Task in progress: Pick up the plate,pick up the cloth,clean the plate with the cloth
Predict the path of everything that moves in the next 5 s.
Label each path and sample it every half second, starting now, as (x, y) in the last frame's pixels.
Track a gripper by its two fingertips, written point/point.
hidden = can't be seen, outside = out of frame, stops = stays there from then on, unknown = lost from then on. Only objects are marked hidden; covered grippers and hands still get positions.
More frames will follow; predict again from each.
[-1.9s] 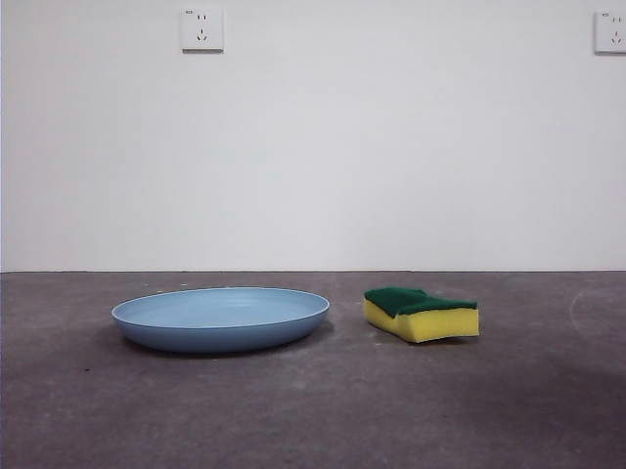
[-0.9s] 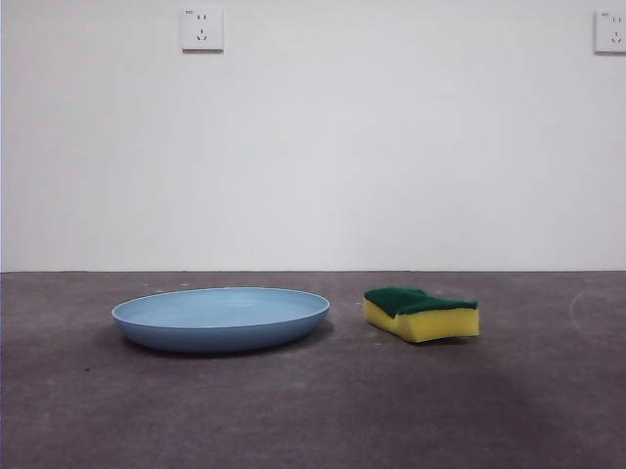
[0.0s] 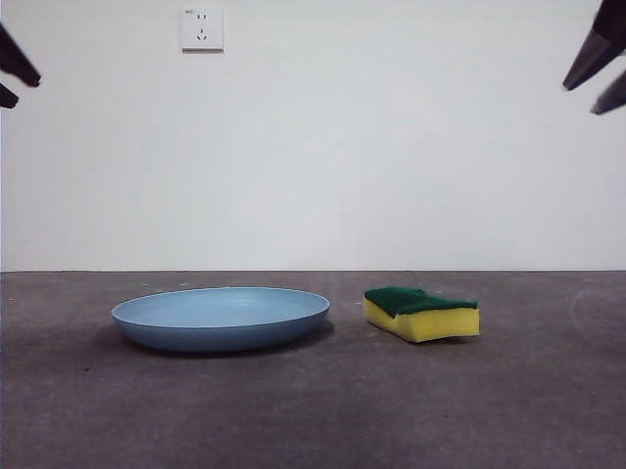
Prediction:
blue plate: (221, 319) (221, 319) (221, 319) (221, 319) (221, 319) (221, 319) (228, 318) (219, 288) (186, 186) (187, 159) (182, 161)
left gripper: (16, 104)/(38, 83) (20, 161)/(79, 108) (62, 214)/(123, 179) (92, 280)/(154, 254) (102, 319)/(163, 298) (106, 323)/(167, 305) (145, 321)/(158, 316) (135, 271)/(145, 270) (102, 167)/(112, 165) (103, 141)/(114, 139) (100, 138)/(110, 136)
right gripper: (566, 87)/(594, 111) (537, 62)/(619, 135) (537, 63)/(619, 135) (537, 63)/(619, 135) (537, 63)/(619, 135) (532, 58)/(613, 128) (530, 56)/(610, 125) (505, 76)/(573, 120) (424, 158)/(487, 171) (416, 252)/(454, 257) (411, 304)/(429, 304)

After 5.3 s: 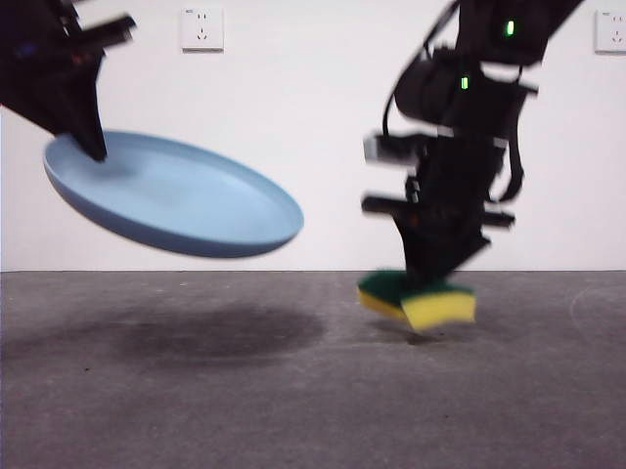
blue plate: (173, 193) (267, 269) (294, 255) (312, 236) (323, 227) (320, 226) (261, 270) (225, 309) (223, 320) stops
yellow and green sponge: (417, 299) (310, 188) (349, 249) (321, 223) (367, 222) (338, 217) (323, 106) (395, 50) (431, 150) (419, 300) (422, 320)
left gripper: (93, 160)/(103, 159) (179, 236)/(190, 235) (201, 225)/(211, 224) (218, 214)/(228, 212) (228, 208)/(238, 205) (222, 206)/(232, 204) (174, 245)/(184, 245) (139, 275)/(176, 272) (135, 214)/(199, 199) (139, 109)/(204, 78) (138, 84)/(179, 69)
right gripper: (412, 291)/(424, 291) (311, 181)/(323, 184) (344, 244)/(356, 245) (315, 220)/(328, 223) (359, 219)/(372, 220) (336, 208)/(349, 212) (321, 91)/(335, 96) (392, 37)/(405, 42) (427, 143)/(439, 144) (395, 287)/(438, 289) (404, 205)/(444, 208)

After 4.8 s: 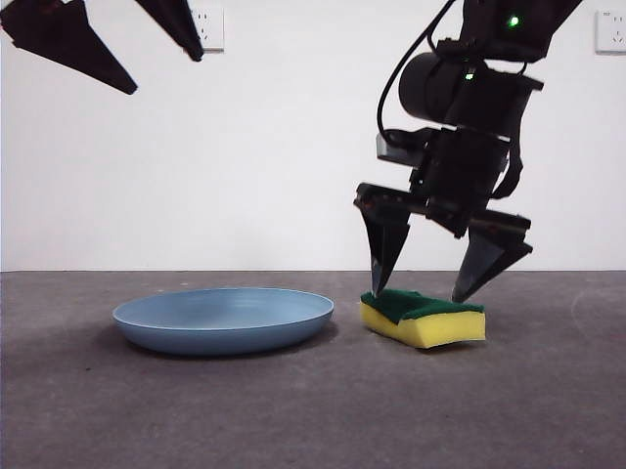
left gripper: (133, 91)/(199, 59) (141, 81)/(170, 73) outside outside outside outside outside outside outside outside outside
right gripper: (376, 297)/(457, 302) (418, 162)/(438, 165) outside outside outside outside outside outside outside outside outside

